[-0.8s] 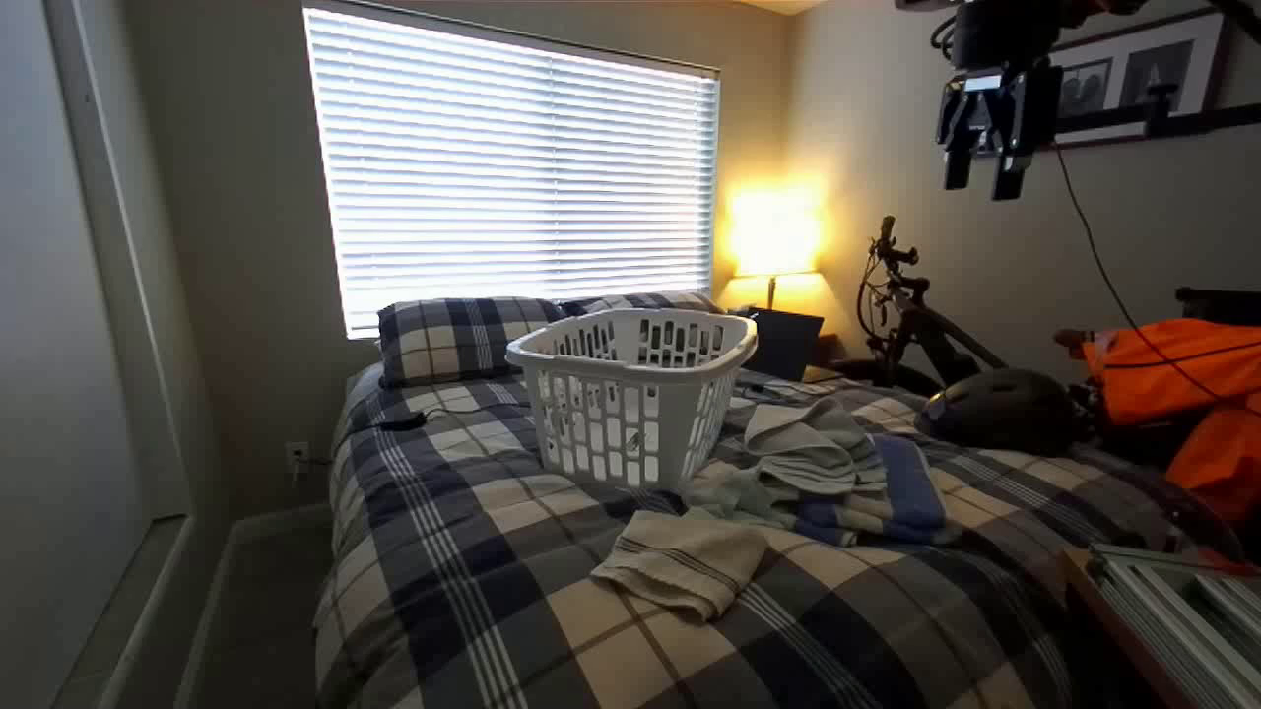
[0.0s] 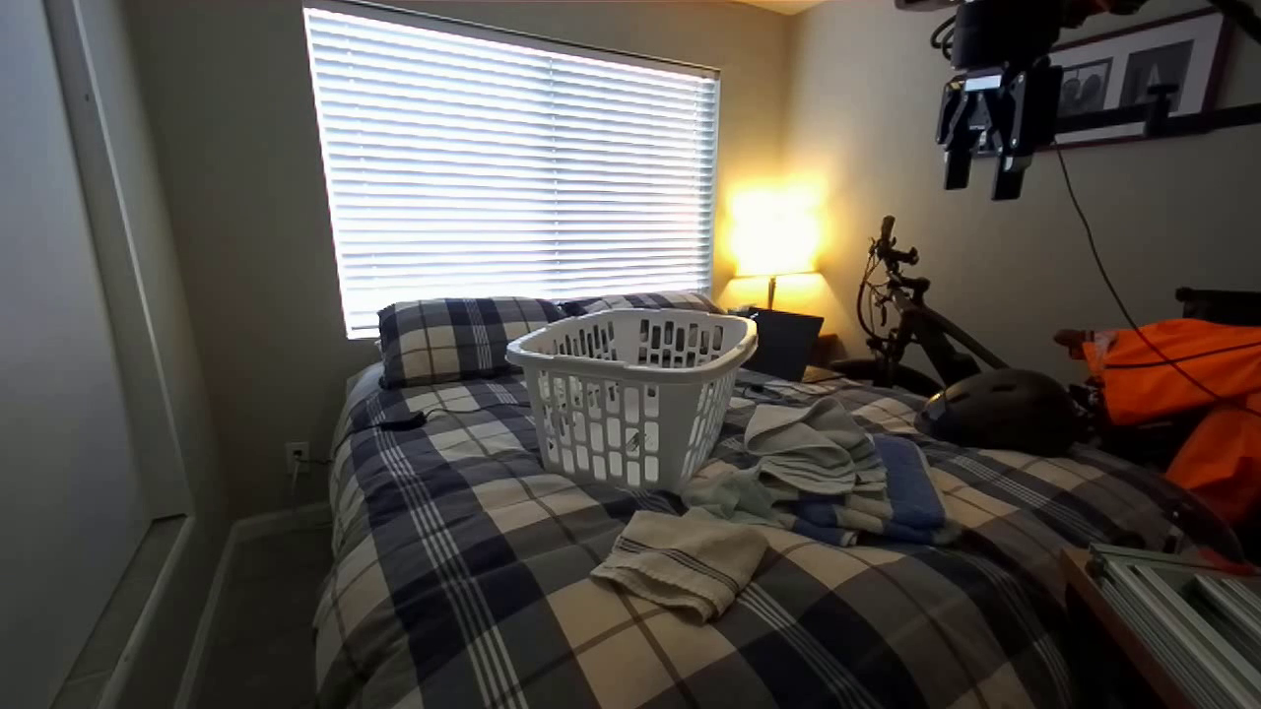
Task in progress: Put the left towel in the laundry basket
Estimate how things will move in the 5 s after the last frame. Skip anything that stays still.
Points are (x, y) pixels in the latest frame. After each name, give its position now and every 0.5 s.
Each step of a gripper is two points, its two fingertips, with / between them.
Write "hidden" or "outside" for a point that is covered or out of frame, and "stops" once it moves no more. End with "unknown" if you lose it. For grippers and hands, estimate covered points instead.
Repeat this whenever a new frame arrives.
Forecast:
gripper: (956, 188)/(999, 199) (916, 217)/(944, 234) (837, 280)/(857, 302) (772, 335)/(781, 364) (717, 387)/(716, 421) (711, 406)/(708, 440) (711, 408)/(708, 441) (710, 453)/(706, 488) (706, 494)/(699, 530) (695, 524)/(688, 566) (680, 554)/(673, 585)

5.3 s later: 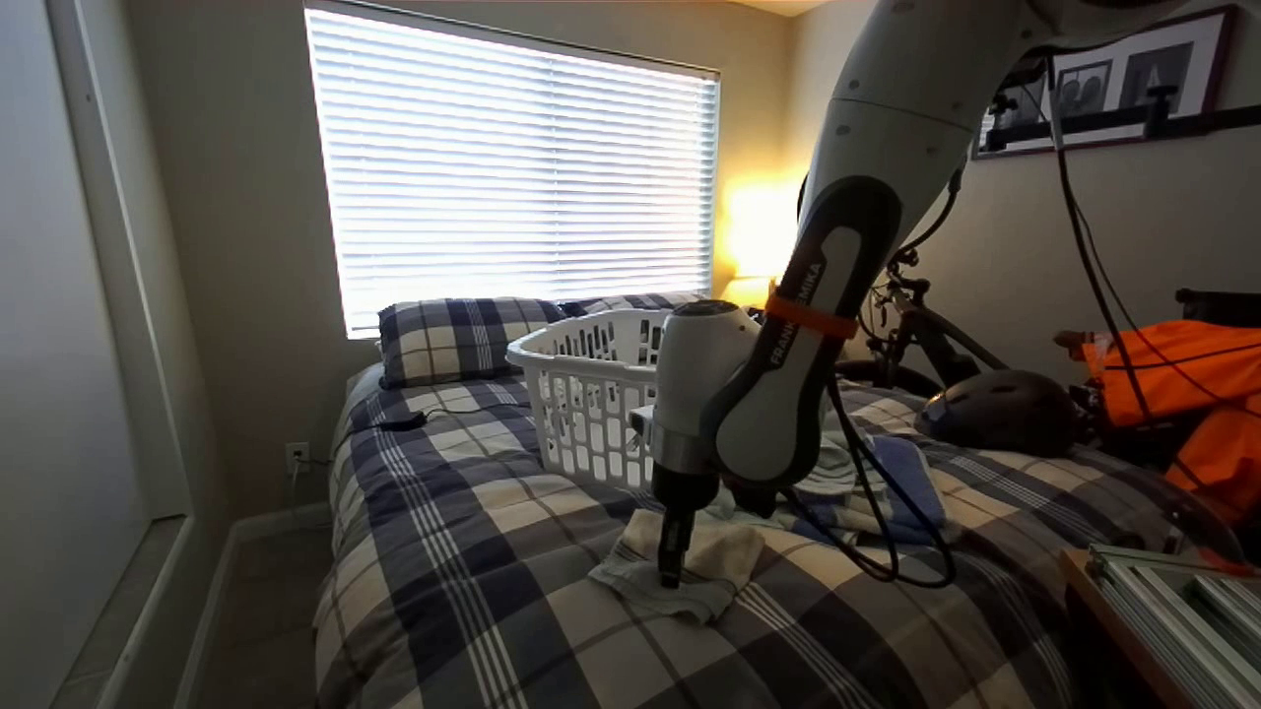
beige towel with dark stripes: (680, 565) (685, 564) (701, 508) (715, 421) (717, 361) (723, 359) (737, 322) (720, 283) (690, 303) (668, 340) (658, 380)
gripper: (674, 566)/(669, 584) (680, 565)/(679, 568) (702, 468)/(700, 471) (715, 355)/(713, 357) (717, 302)/(715, 304) (719, 305)/(718, 308) (739, 267)/(736, 269) (725, 223)/(722, 225) (691, 230)/(688, 231) (679, 297)/(675, 297) (680, 294)/(655, 297)

